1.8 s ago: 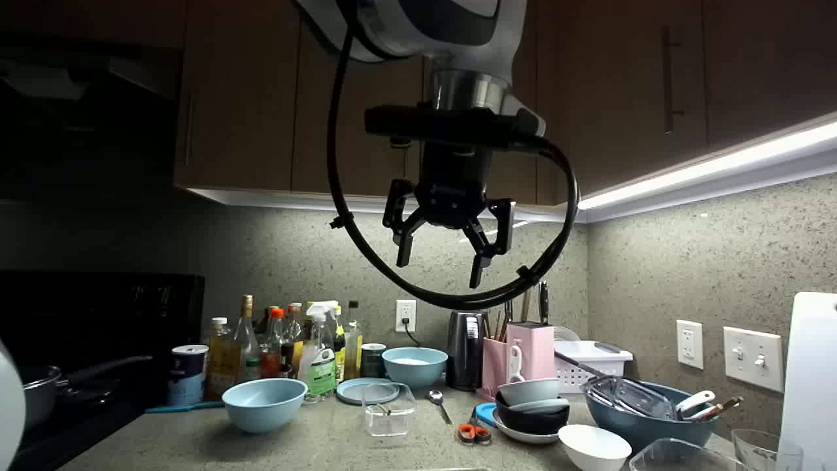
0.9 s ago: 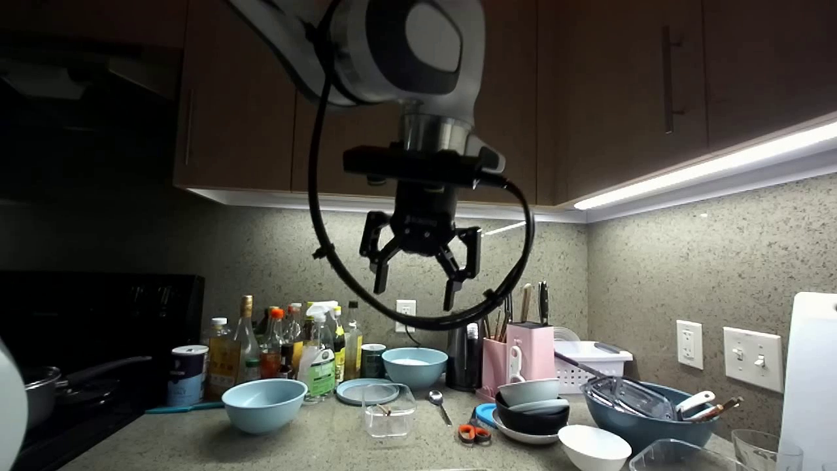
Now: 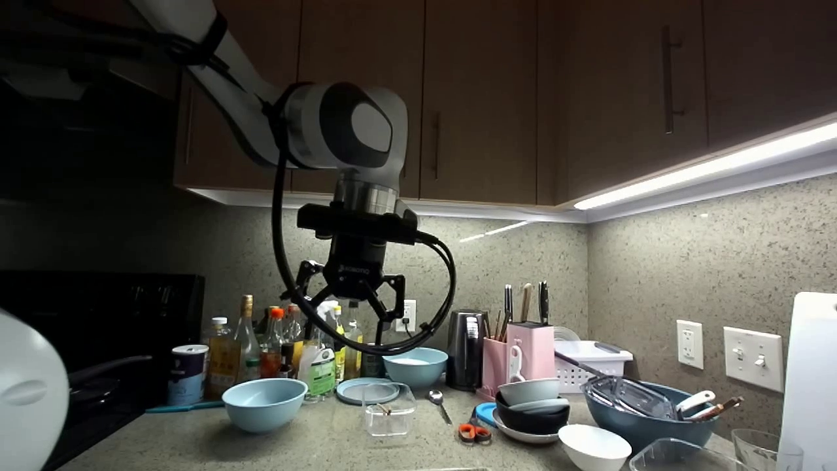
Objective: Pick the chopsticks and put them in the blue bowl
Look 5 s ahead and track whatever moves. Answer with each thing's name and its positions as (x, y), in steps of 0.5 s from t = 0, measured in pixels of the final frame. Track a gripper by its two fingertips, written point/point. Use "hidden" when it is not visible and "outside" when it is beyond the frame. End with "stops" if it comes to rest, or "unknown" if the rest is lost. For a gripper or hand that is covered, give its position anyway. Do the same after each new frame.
gripper: (375, 349)/(312, 340) (356, 353)/(297, 350) (336, 392)/(283, 398) (339, 390)/(287, 396) (382, 393)/(340, 413) (389, 403)/(352, 426) (397, 398)/(361, 422) (401, 412)/(370, 433) (390, 427)/(375, 438) (387, 424)/(376, 432) (394, 416)/(368, 434)

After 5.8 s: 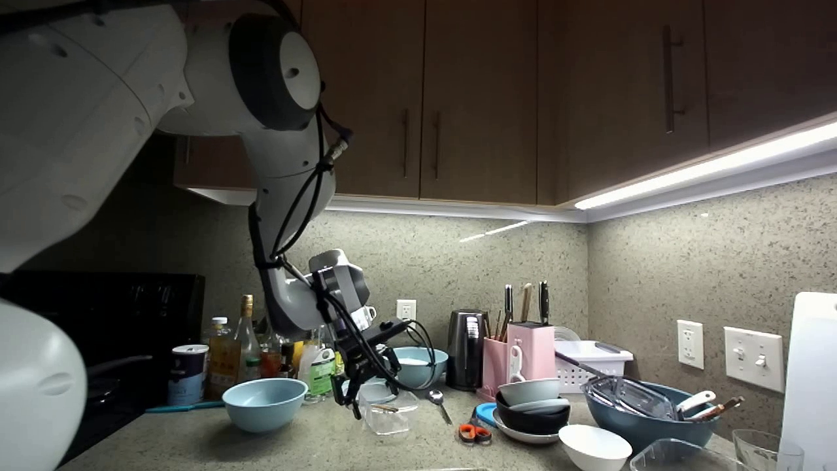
reddish-brown chopstick: (385, 408) (385, 409) (385, 410) (385, 411) (385, 399) (383, 380) (366, 368) (332, 366) (304, 375) (290, 388) (283, 397)
gripper: (393, 396)/(360, 418) (408, 404)/(373, 425) (401, 416)/(383, 426) (391, 421)/(387, 423) (391, 416)/(388, 418) (390, 388)/(386, 390) (373, 375)/(370, 377) (336, 372)/(332, 374) (308, 382)/(305, 384) (297, 395)/(293, 397) (296, 412)/(292, 414)

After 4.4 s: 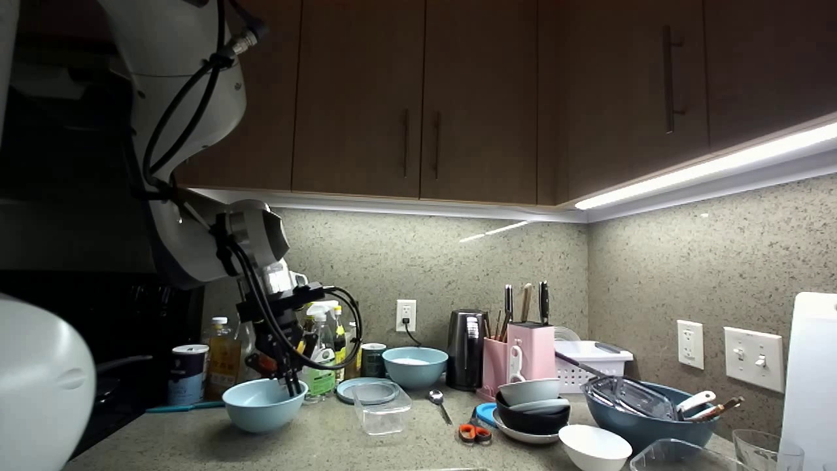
reddish-brown chopstick: (292, 386) (285, 397) (271, 394) (256, 391) hidden hidden hidden hidden hidden hidden hidden
gripper: (297, 393)/(293, 395) (296, 409)/(292, 410) (298, 421)/(295, 423) (303, 414)/(300, 416) (321, 379)/(318, 381) (337, 356)/(334, 358) (371, 357)/(368, 359) (390, 374)/(387, 376) (402, 381)/(399, 383) (408, 397)/(405, 399) (404, 413)/(401, 415)

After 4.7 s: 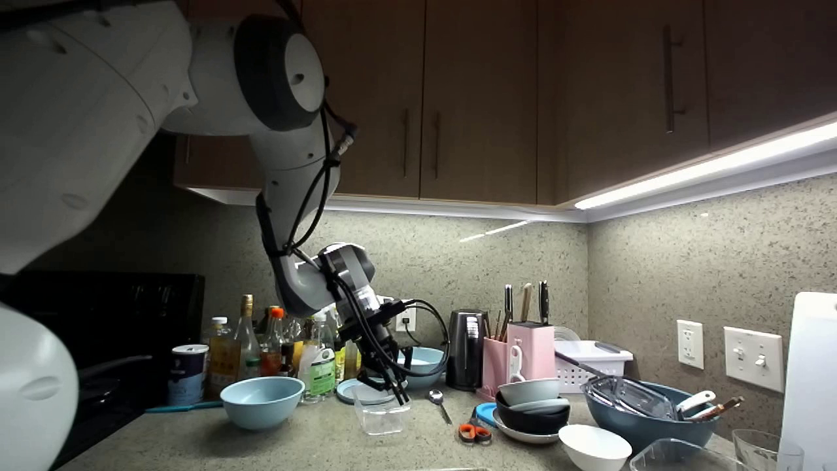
pale chopstick: (390, 412) (391, 414) (392, 411) (396, 403) (381, 369) (341, 354) (286, 358) (258, 377) (261, 389) hidden hidden
gripper: (406, 402)/(403, 404) (404, 419)/(401, 421) (407, 422)/(405, 424) (408, 412)/(405, 414) (400, 360)/(397, 362) (348, 346)/(345, 348) (290, 349)/(287, 351) (263, 373)/(260, 376) (276, 390)/(273, 392) (285, 394)/(282, 397) (290, 401)/(287, 404)

